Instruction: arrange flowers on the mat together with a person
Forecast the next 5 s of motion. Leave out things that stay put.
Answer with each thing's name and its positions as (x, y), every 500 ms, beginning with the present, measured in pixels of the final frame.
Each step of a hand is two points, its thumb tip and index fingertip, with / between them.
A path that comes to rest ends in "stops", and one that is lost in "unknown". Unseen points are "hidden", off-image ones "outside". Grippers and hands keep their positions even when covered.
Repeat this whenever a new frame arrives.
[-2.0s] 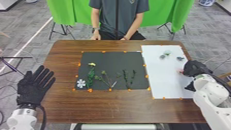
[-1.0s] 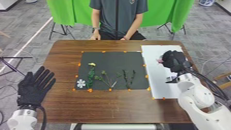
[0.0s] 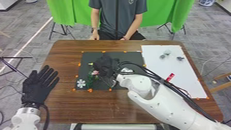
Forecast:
left robot hand: (35, 71)/(47, 66) (36, 70)/(48, 65) (37, 68)/(49, 64) (36, 69)/(48, 65) (34, 70)/(46, 65) (32, 70)/(44, 65) (30, 70)/(43, 65) stops
right robot hand: (97, 74)/(95, 69) (100, 73)/(97, 67) (104, 72)/(98, 65) (107, 59)/(105, 51) (122, 48)/(123, 41) (154, 51)/(153, 43) (175, 64)/(174, 52) (180, 70)/(182, 57) (174, 69)/(178, 55) (173, 64)/(178, 50) (192, 64)/(194, 54)
human hand, with watch on the left: (98, 39)/(96, 41) (98, 39)/(96, 41) (99, 39)/(96, 41) (99, 39)/(96, 41) (98, 39)/(96, 41) (99, 39)/(96, 41) (99, 39)/(97, 41) (114, 43)/(113, 44) (150, 54)/(152, 53) (140, 61)/(142, 60) (109, 59)/(110, 61)

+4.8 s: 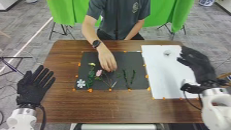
dark blue flower: (180, 58) (180, 58) (180, 58) hidden hidden hidden (176, 62) (160, 63) (133, 64) (128, 72) (129, 73)
left robot hand: (29, 71)/(42, 66) (28, 71)/(41, 66) (28, 71)/(41, 66) (29, 71)/(42, 66) (31, 71)/(44, 65) (32, 70)/(45, 65) (34, 70)/(46, 65) (33, 69)/(46, 64) (34, 70)/(47, 65) (35, 70)/(48, 65) (35, 72)/(48, 67)
right robot hand: (178, 59)/(181, 47) (213, 72)/(212, 65) (210, 70)/(215, 59) (178, 61)/(182, 46) (173, 60)/(175, 48) (175, 61)/(176, 54) (175, 63)/(176, 59) (160, 65)/(159, 62) (133, 65)/(131, 62) (130, 72)/(127, 68) (130, 75)/(127, 71)
human hand, with watch on the left: (113, 69)/(115, 70) (103, 43)/(102, 46) (100, 37)/(98, 39) stops

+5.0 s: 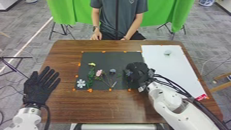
pale mint flower: (167, 53) (167, 53) (167, 53) (167, 53) (167, 53) hidden (152, 51) (144, 68) (140, 79) stops
left robot hand: (35, 72)/(48, 67) (33, 72)/(46, 67) (31, 72)/(44, 67) (29, 70)/(42, 65) (26, 69)/(39, 63) (26, 70)/(40, 65) (27, 70)/(41, 64) (28, 69)/(42, 63) (28, 68)/(41, 63) stops
right robot hand: (130, 75)/(127, 71) (131, 73)/(130, 63) (136, 68)/(137, 56) (155, 62)/(154, 52) (168, 67)/(167, 54) (167, 66)/(168, 53) (163, 66)/(168, 52) (161, 67)/(167, 54) stops
human hand, with watch on the left: (101, 38)/(98, 40) (101, 38)/(98, 40) (101, 38)/(99, 40) (102, 38)/(99, 40) (112, 39)/(110, 41) (152, 49)/(157, 47) (158, 53)/(162, 49) (145, 67)/(148, 68) (122, 61)/(122, 64) (96, 40)/(93, 42) (95, 40)/(92, 42)

